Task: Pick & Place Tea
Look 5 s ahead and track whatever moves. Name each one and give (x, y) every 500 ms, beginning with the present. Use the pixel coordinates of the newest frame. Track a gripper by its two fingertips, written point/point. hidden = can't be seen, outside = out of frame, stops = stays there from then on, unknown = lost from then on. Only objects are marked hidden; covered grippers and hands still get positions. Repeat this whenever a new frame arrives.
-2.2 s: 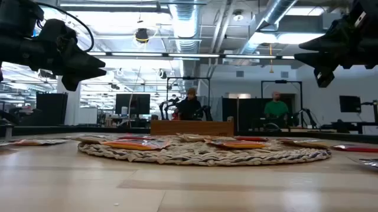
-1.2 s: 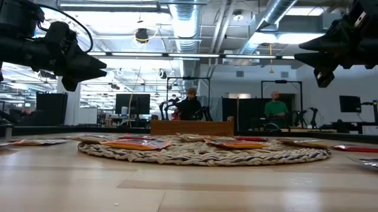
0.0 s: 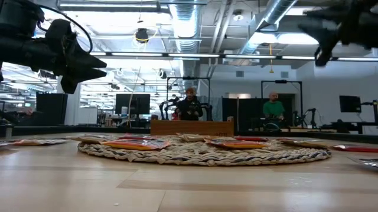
red tea packet: (288, 140) (288, 140) (288, 140) (288, 140) (288, 140) (288, 140) (288, 139) (288, 139) (287, 138) (281, 134) (270, 127)
robot's right gripper: (303, 11)/(298, 22) (292, 10)/(291, 17) (283, 34)/(282, 37) (282, 61)/(283, 64) (285, 96)/(284, 97) (284, 122)/(280, 123) (284, 138)/(279, 138) (280, 137)/(276, 136) (283, 146)/(279, 145) (278, 141)/(278, 141) (267, 126)/(267, 126)

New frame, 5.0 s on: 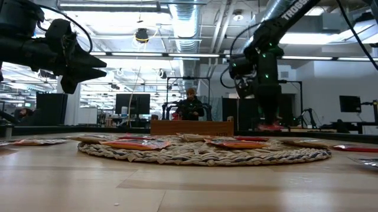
red tea packet: (270, 127) (230, 94) (216, 86) (215, 104) (216, 116) (216, 118) stops
robot's right gripper: (267, 126)/(267, 126) (227, 89)/(227, 89) (215, 75)/(215, 75) (214, 101)/(214, 101) (217, 108)/(217, 108) (217, 108)/(217, 108) (216, 112)/(216, 111) (217, 113)/(218, 111) (212, 109)/(213, 105) (220, 71)/(220, 68) (256, 40)/(255, 42)

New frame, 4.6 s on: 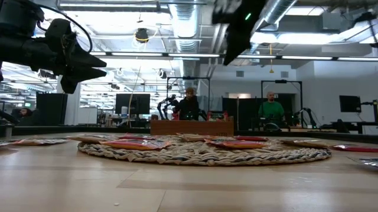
red tea packet: (356, 148) (356, 148) (356, 148) (356, 148) (356, 148) (356, 148) (356, 148) (355, 147) (354, 146) (350, 144) (339, 130)
robot's right gripper: (226, 63)/(226, 62) (267, 42)/(265, 44) (321, 78)/(316, 81) (338, 119)/(328, 120) (340, 131)/(328, 131) (336, 134)/(326, 134) (339, 135)/(328, 135) (354, 153)/(341, 151) (350, 152)/(345, 151) (349, 151)/(349, 151) (335, 127)/(335, 127)

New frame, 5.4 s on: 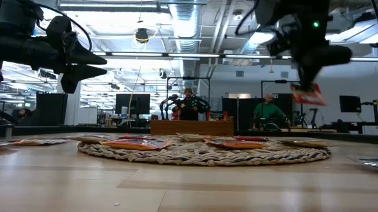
red tea packet: (308, 94) (264, 73) (232, 79) (218, 92) (217, 103) (218, 112) (220, 116) (221, 118) stops
robot's right gripper: (303, 88)/(303, 88) (262, 63)/(262, 63) (229, 72)/(229, 72) (217, 84)/(217, 84) (217, 96)/(217, 96) (221, 106)/(221, 106) (220, 109)/(220, 109) (221, 109)/(221, 109) (220, 112)/(220, 112) (220, 114)/(219, 112) (223, 95)/(222, 92)

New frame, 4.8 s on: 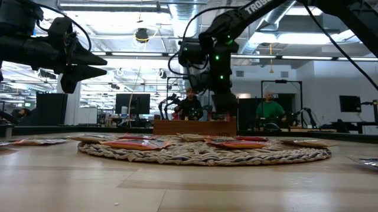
robot's right gripper: (220, 108)/(219, 104) (245, 76)/(244, 74) (255, 46)/(255, 48) (271, 69)/(268, 73) (256, 103)/(254, 105) (256, 118)/(255, 119) (258, 137)/(257, 138) (250, 131)/(249, 131) (258, 137)/(256, 137) stops

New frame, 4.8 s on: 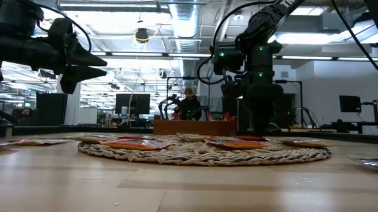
red tea packet: (252, 139) (255, 139) (255, 138) (257, 138) (259, 138) (258, 138) (262, 137) (254, 116) (231, 89) (222, 92) (224, 111)
robot's right gripper: (259, 139)/(259, 139) (263, 138)/(262, 139) (264, 134)/(263, 134) (257, 133)/(258, 134) (256, 133)/(257, 134) (263, 142)/(264, 142) (263, 142)/(263, 142) (260, 116)/(260, 116) (227, 78)/(227, 78) (217, 82)/(217, 82) (221, 106)/(221, 106)

